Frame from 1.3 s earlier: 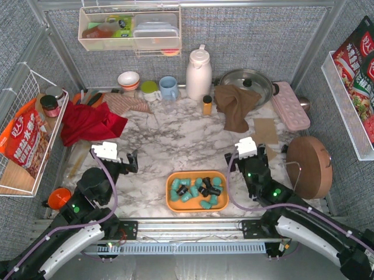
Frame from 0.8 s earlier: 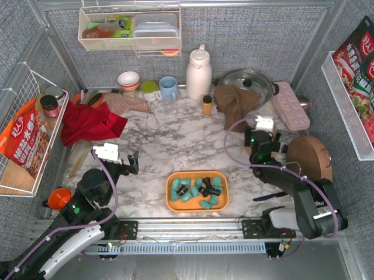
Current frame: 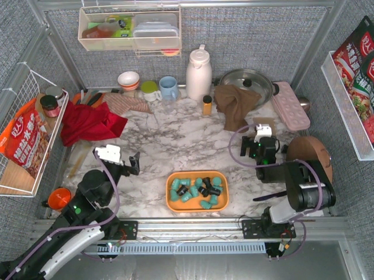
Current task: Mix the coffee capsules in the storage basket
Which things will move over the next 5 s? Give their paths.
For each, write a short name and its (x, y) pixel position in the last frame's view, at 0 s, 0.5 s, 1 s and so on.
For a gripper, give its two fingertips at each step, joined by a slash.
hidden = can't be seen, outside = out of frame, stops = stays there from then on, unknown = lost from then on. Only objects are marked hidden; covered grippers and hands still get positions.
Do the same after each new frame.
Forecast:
robot's left gripper: (116, 146)/(139, 151) (113, 142)/(135, 142) (97, 158)/(117, 151) (112, 144)/(132, 144) (98, 154)/(118, 151) (91, 143)/(109, 136) (94, 142)/(113, 137) stops

